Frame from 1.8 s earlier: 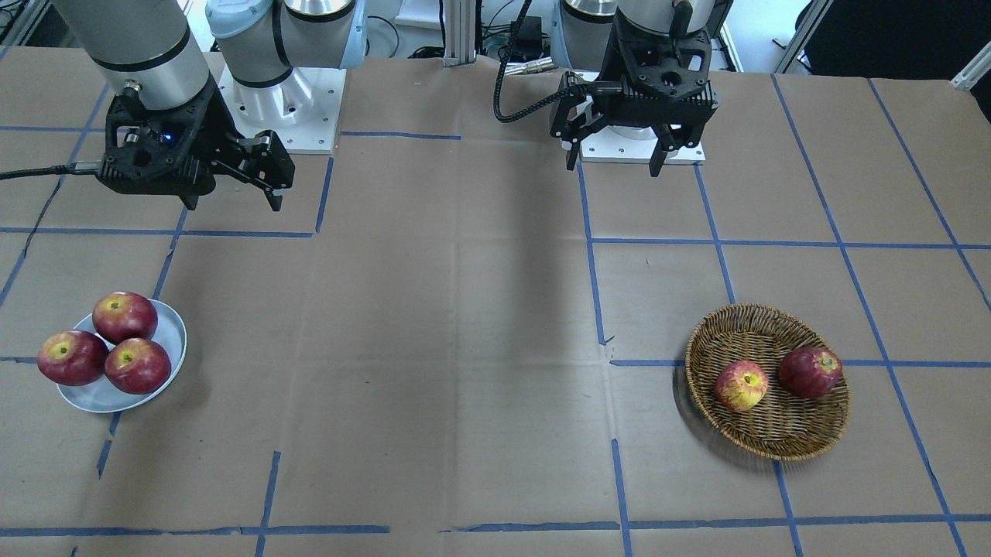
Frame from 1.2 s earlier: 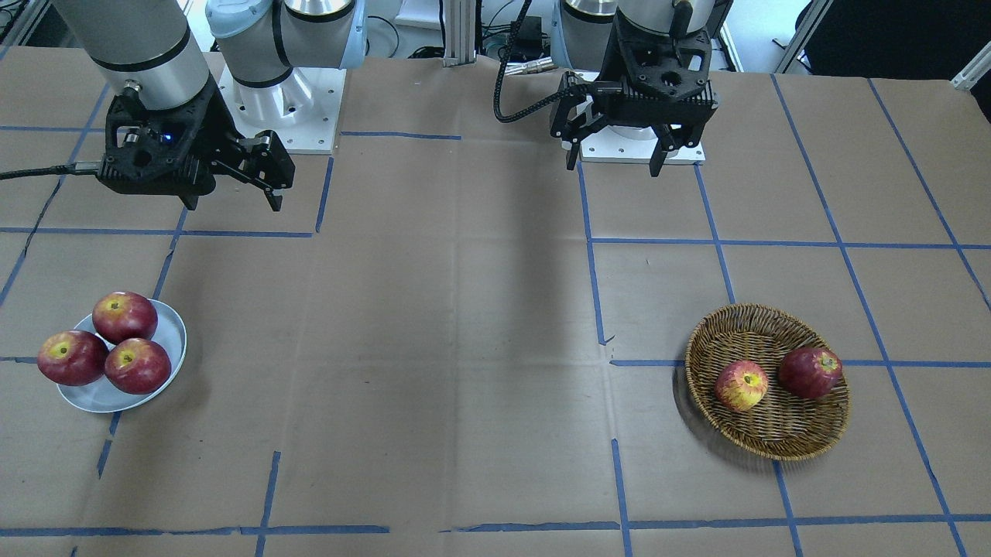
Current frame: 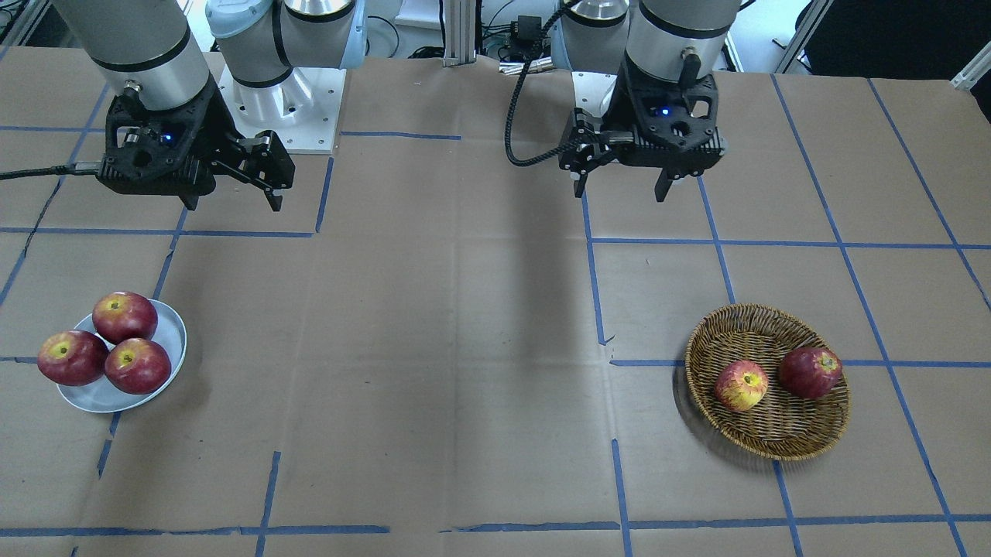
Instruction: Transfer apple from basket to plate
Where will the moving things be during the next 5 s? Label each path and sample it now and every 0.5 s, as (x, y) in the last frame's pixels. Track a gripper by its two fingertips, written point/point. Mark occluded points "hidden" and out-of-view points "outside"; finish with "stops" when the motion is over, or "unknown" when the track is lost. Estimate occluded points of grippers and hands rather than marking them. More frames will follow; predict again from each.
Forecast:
red-yellow apple: (742, 385) (742, 385) (742, 385) (742, 385) (742, 385) (742, 385) (724, 383) (656, 372) (587, 362) (522, 355) (465, 360)
robot's left gripper: (666, 204)/(594, 201) (731, 267)/(660, 261) (759, 320)/(695, 310) (775, 371)/(714, 354) (769, 380)/(713, 363) (771, 388)/(715, 373) (757, 391)/(708, 378) (747, 388)/(711, 382) (655, 362)/(617, 361) (529, 350)/(492, 354) (478, 358)/(441, 362)

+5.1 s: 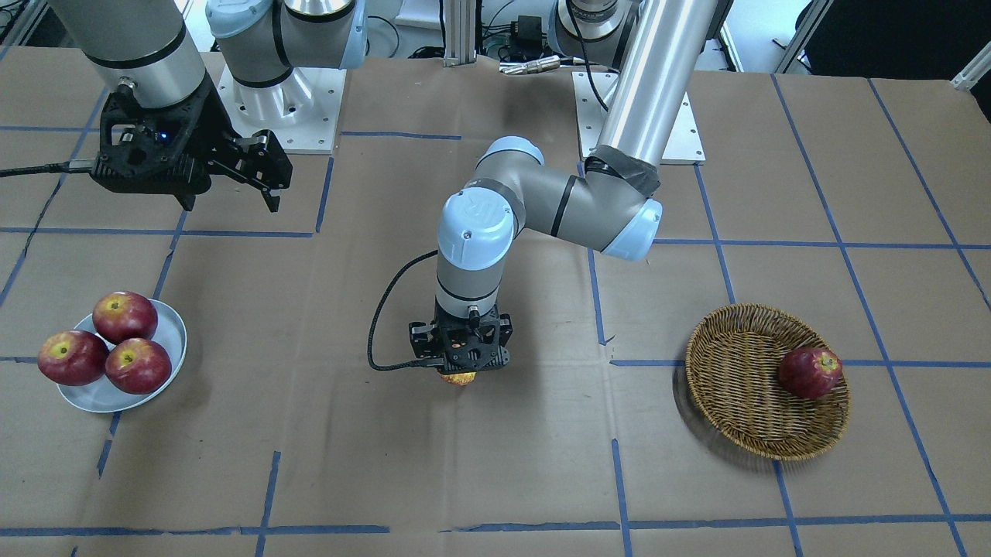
red-yellow apple: (458, 360) (457, 359) (455, 358) (454, 357) (454, 357) (454, 357) (454, 357) (454, 357) (454, 357) (454, 357) (364, 349)
robot's left gripper: (476, 358)/(439, 361) (473, 357)/(435, 360) (476, 357)/(434, 361) (485, 347)/(431, 350) (561, 289)/(495, 288) (668, 200)/(599, 199) (688, 178)/(617, 173) stops
robot's right gripper: (272, 206)/(195, 205) (272, 206)/(195, 205) (272, 206)/(195, 204) (271, 222)/(193, 221) (276, 262)/(197, 260) (355, 309)/(282, 304) (449, 351)/(384, 345) (479, 371)/(419, 366) (476, 363)/(421, 360) (472, 365)/(429, 363) (447, 360)/(408, 358)

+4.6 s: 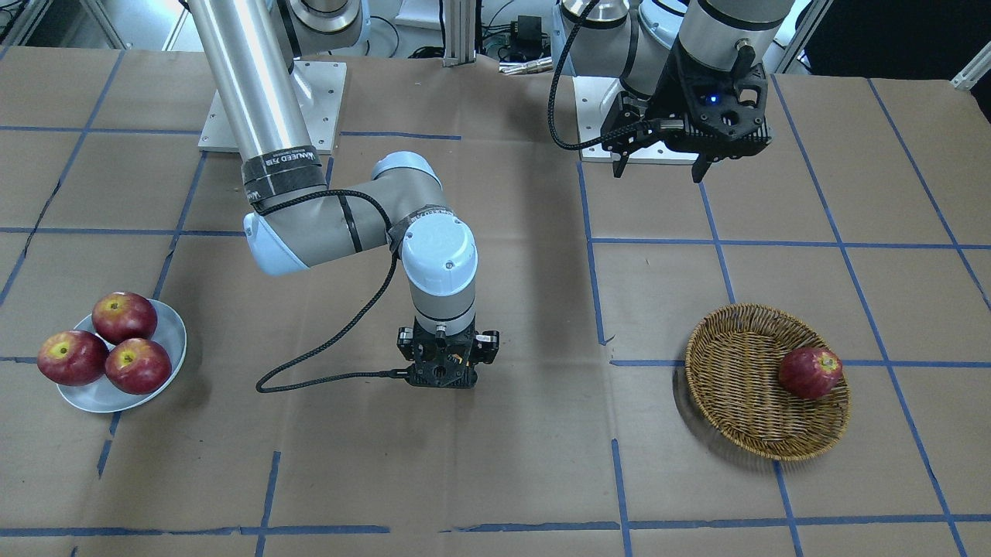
red-yellow apple: (454, 357) (326, 346) (197, 334) (69, 322) (76, 325) (84, 329) stops
robot's left gripper: (691, 178)/(619, 173) (689, 179)/(618, 174) (688, 180)/(617, 175) (688, 186)/(618, 181) (689, 190)/(619, 185) (688, 191)/(618, 186) stops
robot's right gripper: (467, 366)/(431, 365) (413, 353)/(372, 350) (216, 337)/(170, 337) (106, 326)/(61, 330) (103, 337)/(61, 341) (110, 339)/(66, 343) (114, 334)/(48, 340) (103, 331)/(26, 339) (172, 270)/(92, 269) (240, 220)/(161, 213) (265, 203)/(186, 198)

